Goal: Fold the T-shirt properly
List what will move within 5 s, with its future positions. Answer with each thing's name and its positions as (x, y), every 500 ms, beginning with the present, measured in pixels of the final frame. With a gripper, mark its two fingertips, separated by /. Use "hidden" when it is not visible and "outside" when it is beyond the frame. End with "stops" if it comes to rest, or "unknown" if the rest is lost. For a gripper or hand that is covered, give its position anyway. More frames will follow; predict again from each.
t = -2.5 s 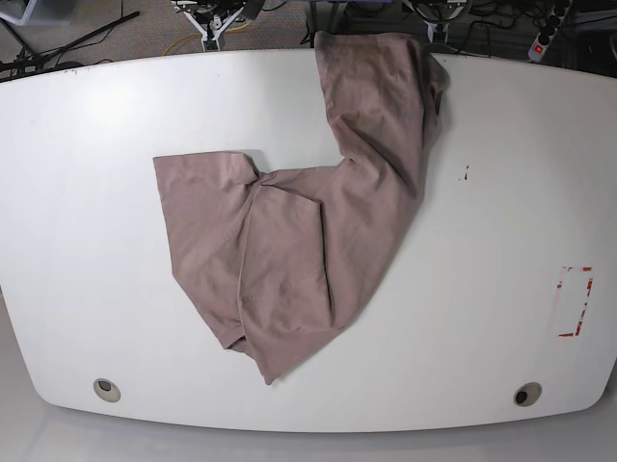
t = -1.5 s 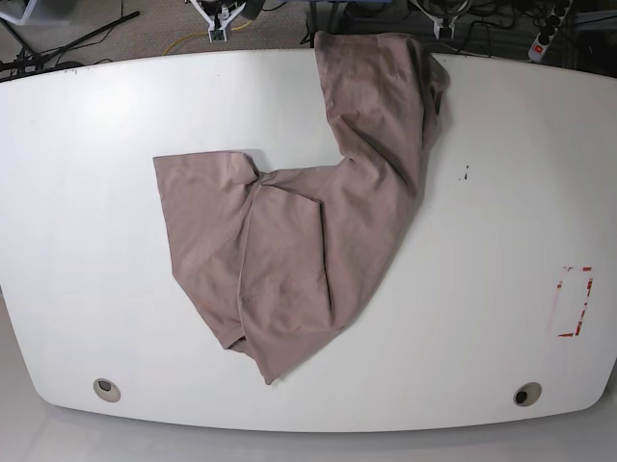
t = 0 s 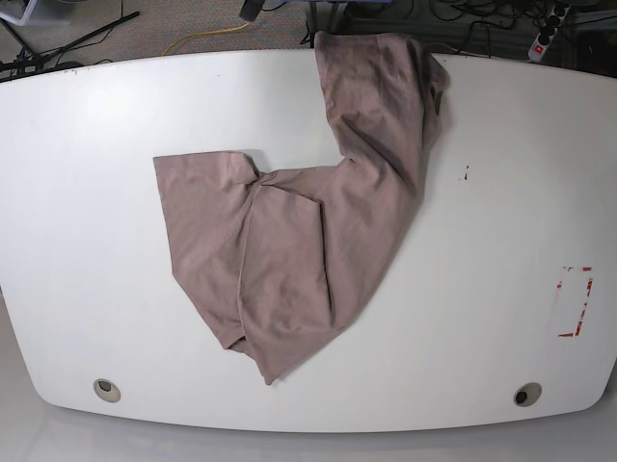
mauve T-shirt: (308, 214) (308, 214) (308, 214) (308, 214) (308, 214) (308, 214) (308, 214) (320, 208) (338, 202) (359, 199) (368, 203)
robot's left gripper: outside (465, 19)/(435, 15) (471, 32)/(436, 28) (486, 74)/(450, 71) (473, 94)/(438, 89) (455, 90)/(420, 82) (436, 85)/(433, 85) (479, 87)/(477, 87) (523, 103)/(521, 103) (560, 144)/(558, 144) (576, 190)/(573, 189)
robot's right gripper: outside outside (218, 18)/(200, 21) (221, 39)/(203, 42) (229, 65)/(198, 66) (232, 96)/(202, 97) (225, 148)/(193, 149) (199, 204)/(169, 201) (187, 254)/(160, 247) (214, 261)/(190, 254) (240, 261)/(218, 254)

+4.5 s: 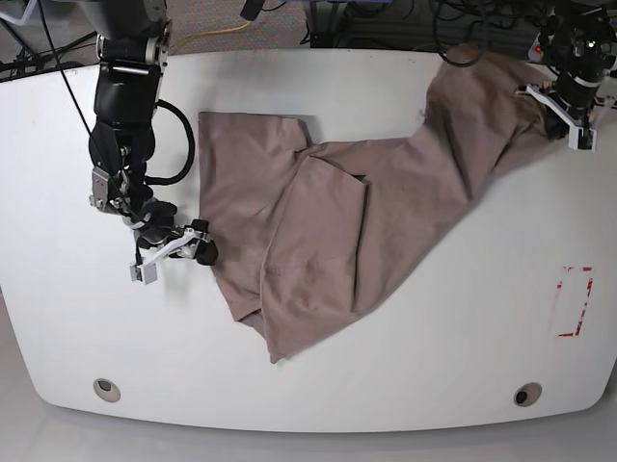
mauve T-shirt: (359, 198) (367, 203) (366, 208) (358, 216) (353, 219) (347, 219) stops
robot's left gripper: (559, 141)/(557, 141) (574, 187)/(572, 186) (594, 209)/(591, 208) (593, 242)/(591, 242) (597, 266)/(595, 265) (614, 263)/(570, 258) (596, 181)/(553, 170) (570, 137)/(528, 121) (561, 133)/(521, 119) (535, 139)/(520, 133) (542, 140)/(541, 140)
robot's right gripper: (212, 261)/(188, 253) (240, 262)/(217, 255) (213, 256)/(212, 256) (185, 256)/(184, 256) (183, 264)/(182, 264) (174, 253)/(173, 253) (177, 250)/(176, 250) (179, 240)/(178, 240) (179, 232)/(178, 232) stops

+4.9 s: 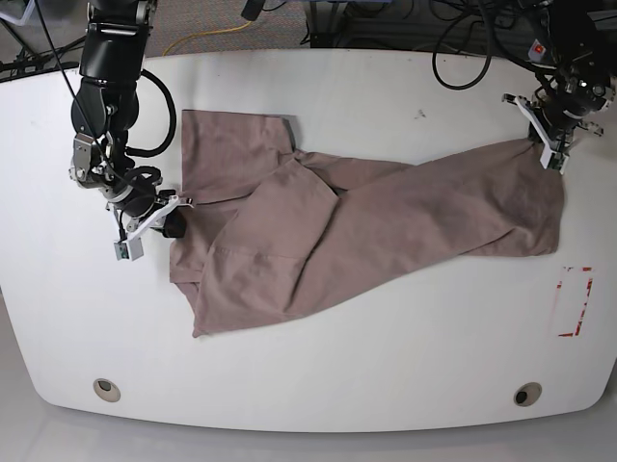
mauve T-shirt: (343, 218) (345, 217) (346, 216) (349, 213) (353, 210) (355, 209) (355, 209) (355, 209) (355, 209) (357, 207) (359, 207)
robot's left gripper: (538, 139)/(537, 138) (549, 157)/(548, 157) (547, 140)/(546, 140) (545, 125)/(544, 125) (545, 125)/(544, 125) (545, 125)/(544, 125) (545, 125)/(545, 125) (546, 127)/(544, 127) (562, 140)/(545, 133) (561, 127)/(545, 119) (564, 129)/(549, 122)
robot's right gripper: (179, 234)/(178, 234) (179, 238)/(178, 238) (183, 231)/(175, 230) (196, 241)/(172, 237) (237, 262)/(214, 258) (236, 277)/(214, 270) (250, 284)/(226, 278) (245, 278)/(244, 278) stops

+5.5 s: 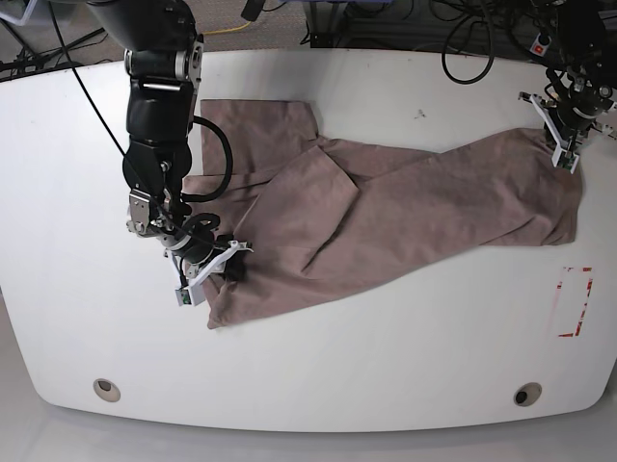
mauve T-shirt: (362, 207) (332, 211) (299, 237) (240, 284) (180, 341) (175, 359) (234, 378) (326, 382) (358, 363) (321, 318) (314, 318)
robot's left gripper: (553, 140)/(552, 140) (564, 215)/(563, 215) (566, 316)/(565, 315) outside outside outside outside outside outside (526, 273)/(496, 259) (473, 254)/(445, 241)
robot's right gripper: (239, 273)/(238, 273) (207, 300)/(206, 300) (146, 359)/(145, 359) (83, 446)/(82, 446) outside outside outside outside outside outside outside

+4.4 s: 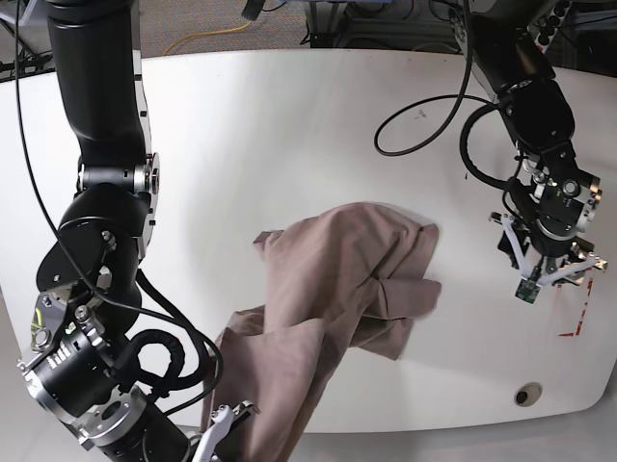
mauve T-shirt: (322, 318) (316, 318) (310, 317) (307, 316) (307, 316) (307, 316) (306, 316) (305, 315) (308, 311) (320, 293) (333, 269)
robot's left gripper: (546, 285)/(515, 271) (481, 253)/(453, 240) (460, 285)/(431, 275) (456, 291)/(428, 286) (448, 287)/(416, 283) (447, 289)/(415, 293) (436, 290)/(414, 294) (422, 289)/(420, 290) (437, 289)/(436, 289) (508, 286)/(507, 286) (562, 275)/(561, 275)
robot's right gripper: outside outside outside outside outside outside outside outside outside (141, 426)/(139, 426) (135, 369)/(133, 370)

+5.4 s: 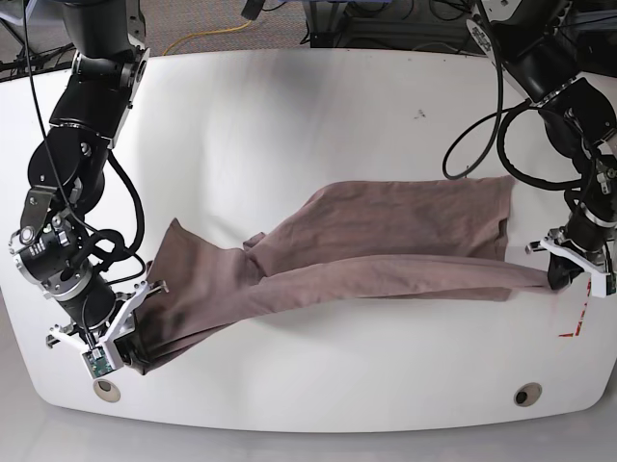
mauve T-shirt: (337, 264) (362, 304) (369, 365) (358, 406) (328, 374) (316, 311) (323, 284) (329, 257) (337, 240) stops
robot's left gripper: (563, 295)/(562, 296) (588, 371)/(587, 371) outside outside (590, 415)/(589, 415) (549, 302)/(548, 302) (537, 211)/(536, 211) (546, 172)/(545, 172) (560, 168)/(559, 168) stops
robot's right gripper: (138, 364)/(137, 364) (121, 413)/(120, 413) outside outside (109, 388)/(108, 388) (122, 296)/(121, 296) (144, 225)/(143, 224) (145, 182)/(144, 181) (145, 161)/(137, 153) (168, 132)/(159, 123) (178, 124)/(175, 122)

